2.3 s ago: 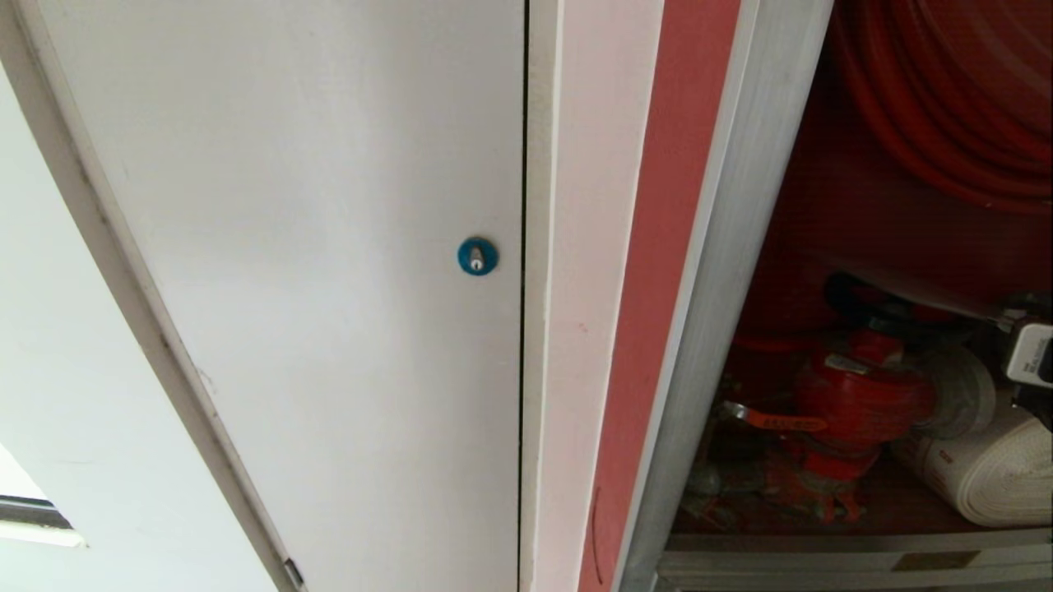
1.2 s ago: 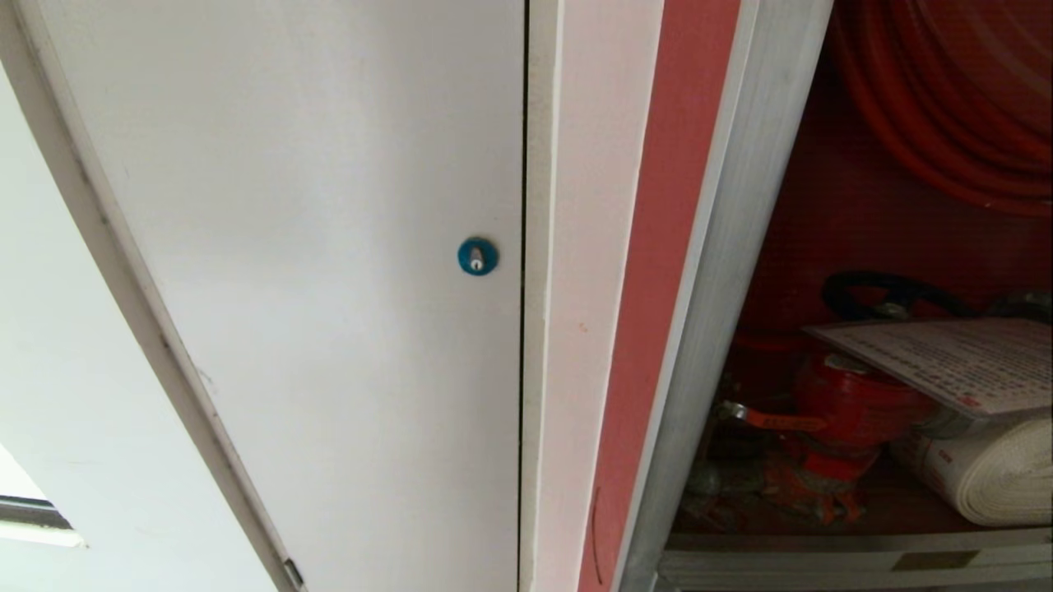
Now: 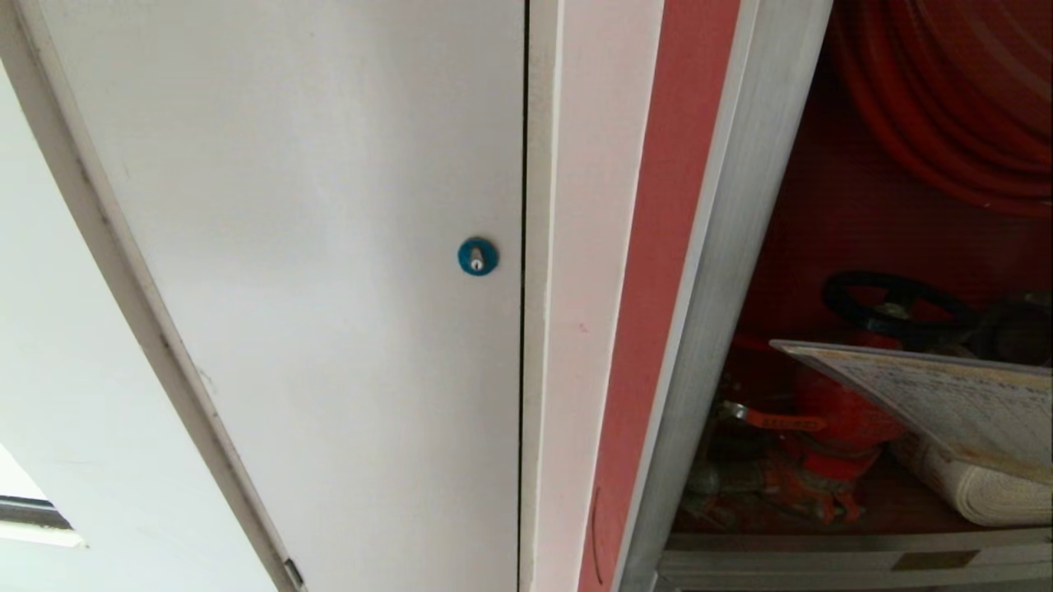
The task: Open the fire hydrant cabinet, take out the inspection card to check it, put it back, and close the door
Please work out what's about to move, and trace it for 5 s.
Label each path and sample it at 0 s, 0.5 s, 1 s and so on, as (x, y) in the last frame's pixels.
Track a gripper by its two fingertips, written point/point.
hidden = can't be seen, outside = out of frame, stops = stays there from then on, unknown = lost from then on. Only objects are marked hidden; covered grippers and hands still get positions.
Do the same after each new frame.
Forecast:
laminated inspection card: (984, 405) (1005, 345) (973, 297) (897, 266) (814, 244) (741, 232) (705, 227) (708, 227) (722, 222) (762, 202) (816, 201)
robot's right gripper: outside outside outside (996, 412)/(991, 408) (873, 415)/(870, 411) (769, 387)/(768, 384) (743, 390)/(741, 387) (738, 395)/(737, 392) (739, 396)/(737, 392) (758, 396)/(756, 393) (828, 393)/(825, 390)

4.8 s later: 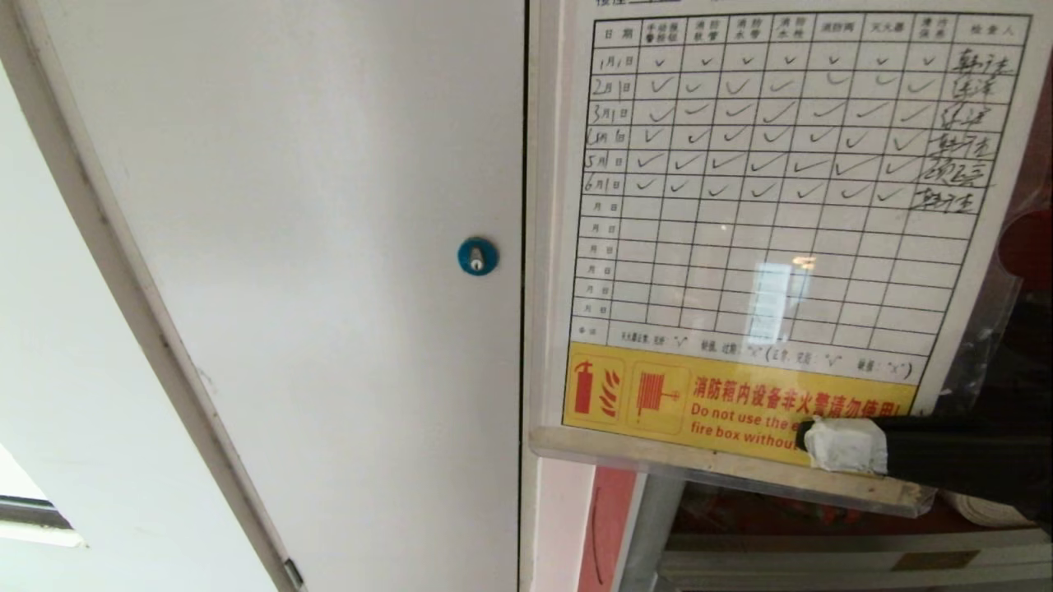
laminated inspection card: (786, 191) (860, 215) (934, 240) (1004, 261) (1006, 231) (978, 259) (965, 264) (951, 270) (940, 276) (936, 283) (932, 290)
robot's right gripper: (802, 385)/(800, 381) (898, 410)/(895, 406) (1009, 398)/(1008, 396) outside outside outside outside outside outside outside outside

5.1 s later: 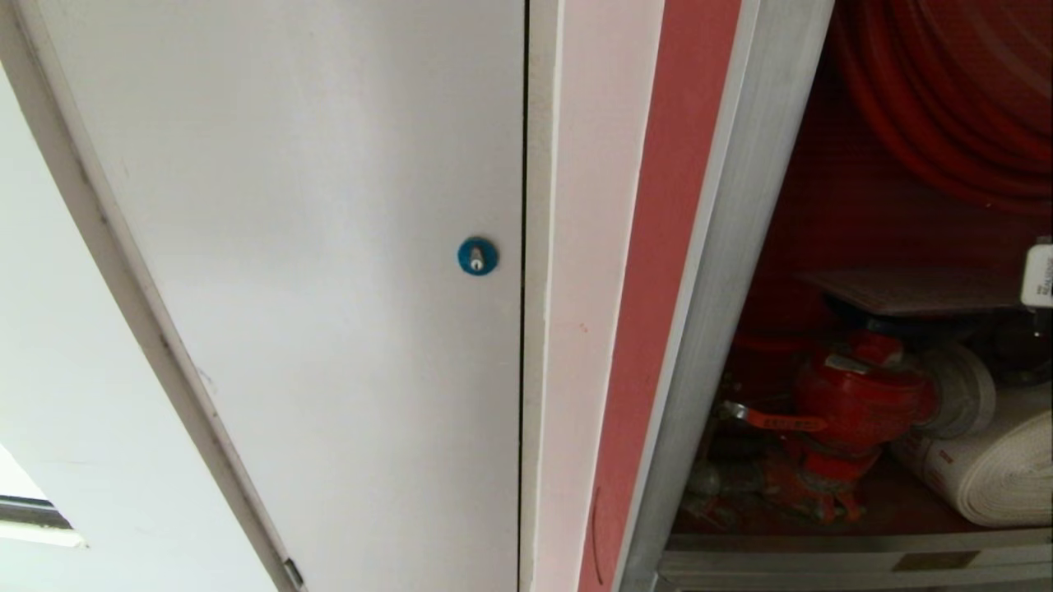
robot's right gripper: outside (1051, 325)/outside outside outside outside outside outside outside outside outside outside

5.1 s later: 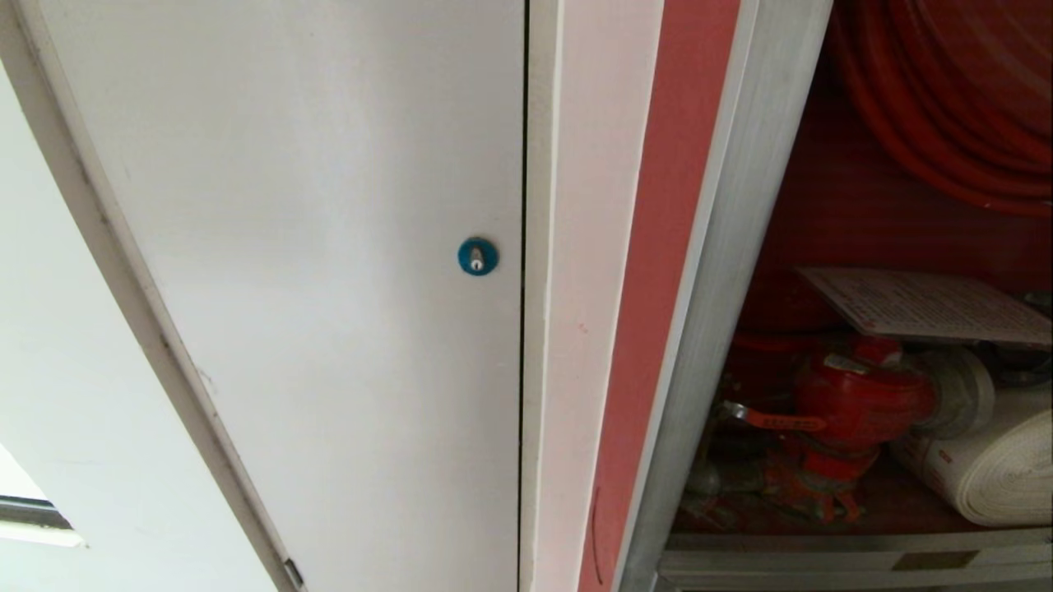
laminated inspection card: (933, 304) (933, 304) (933, 304) (933, 304) (933, 304) (933, 304) (933, 304) (933, 304) (933, 304) (925, 300) (888, 280)

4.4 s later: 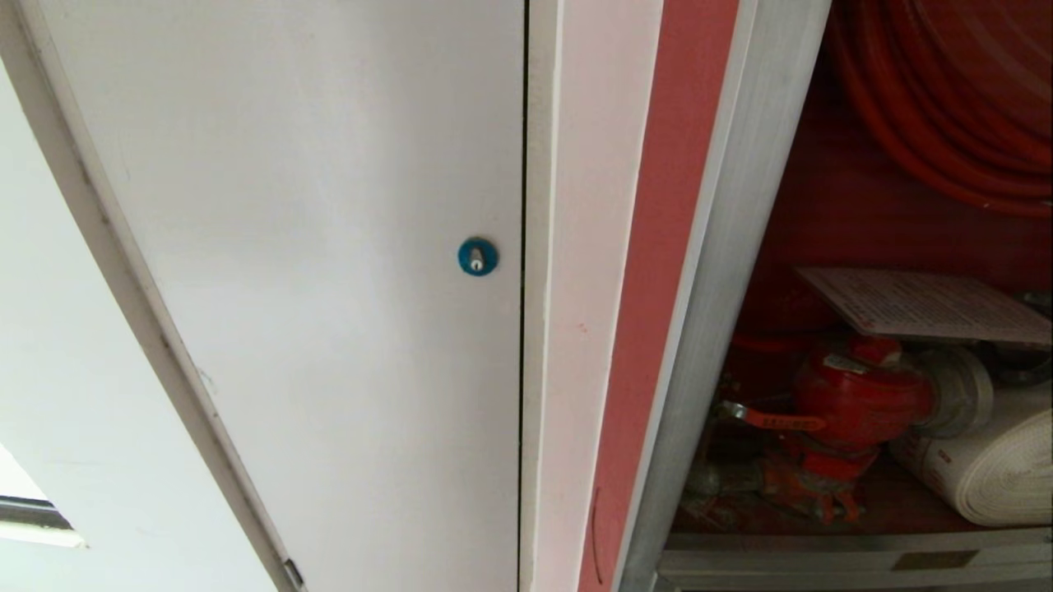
laminated inspection card: (933, 304) (896, 284) (859, 264) (821, 244) (777, 222) (748, 207) (721, 193) stops
metal-framed glass cabinet door: hidden hidden hidden hidden (1050, 321) (1038, 274) (1025, 221) (1022, 213) stops

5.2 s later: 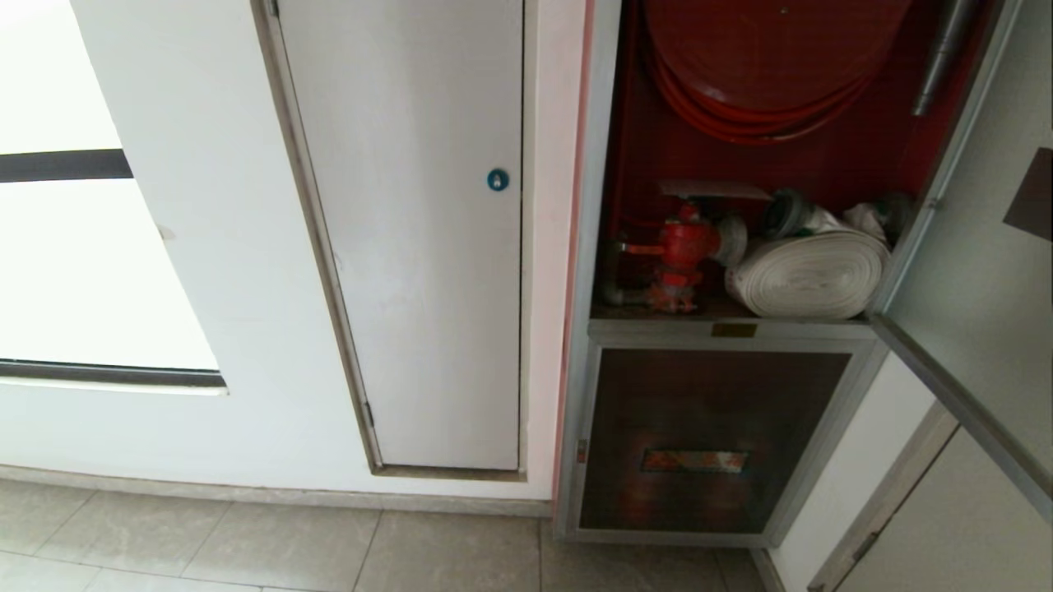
metal-framed glass cabinet door: (1020, 211) (1020, 211) (1020, 211) (1020, 211) (1020, 211) (1020, 211) (1020, 211) (1019, 211) (1011, 212) (991, 213) (957, 205)
robot's right gripper: outside outside outside outside outside outside outside outside outside outside (1047, 188)/(1049, 189)

